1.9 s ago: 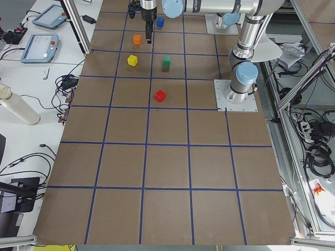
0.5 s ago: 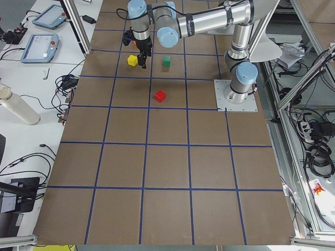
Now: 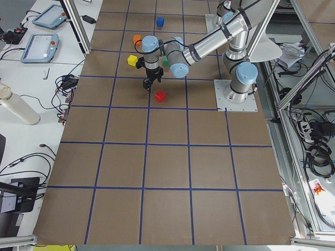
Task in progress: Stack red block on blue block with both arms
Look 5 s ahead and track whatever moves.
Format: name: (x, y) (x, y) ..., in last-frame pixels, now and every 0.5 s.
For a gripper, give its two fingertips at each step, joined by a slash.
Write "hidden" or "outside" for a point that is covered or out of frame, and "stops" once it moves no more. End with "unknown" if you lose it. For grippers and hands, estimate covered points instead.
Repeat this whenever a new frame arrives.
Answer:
red block: (160, 96) (160, 96) (161, 96) (155, 86) (148, 75) (151, 58) (155, 40) (156, 42) (157, 44) stops
left gripper: (148, 90)/(160, 82) (152, 95)/(164, 86) (155, 97)/(165, 91) (151, 88)/(158, 83) (145, 76)/(150, 72) (149, 60)/(152, 55) (154, 42)/(155, 38) (154, 43)/(155, 38) (154, 44)/(155, 39) (154, 45)/(154, 40) (151, 46)/(151, 42)

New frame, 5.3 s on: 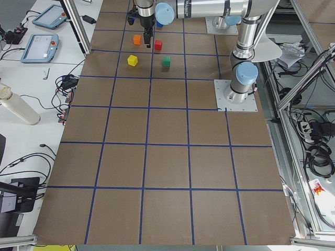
red block: (158, 45) (158, 45) (158, 45) (158, 45) (158, 45) (158, 39) (158, 28) (159, 17) stops
right gripper: outside outside (159, 37)/(159, 32) (158, 41)/(158, 37) (157, 46)/(158, 41) (157, 41)/(158, 36) (157, 30)/(158, 26) (158, 19)/(158, 15) stops

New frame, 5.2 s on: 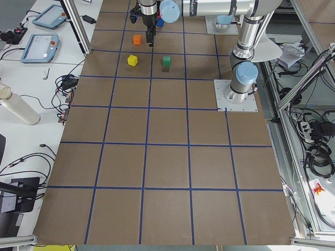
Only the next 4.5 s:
right gripper: (159, 17)/(160, 13) (159, 17)/(160, 13) (159, 18)/(160, 13) (159, 18)/(160, 14) (159, 17)/(160, 13) (159, 16)/(159, 11) (159, 14)/(159, 9) (159, 11)/(159, 7) (159, 9)/(159, 5) outside

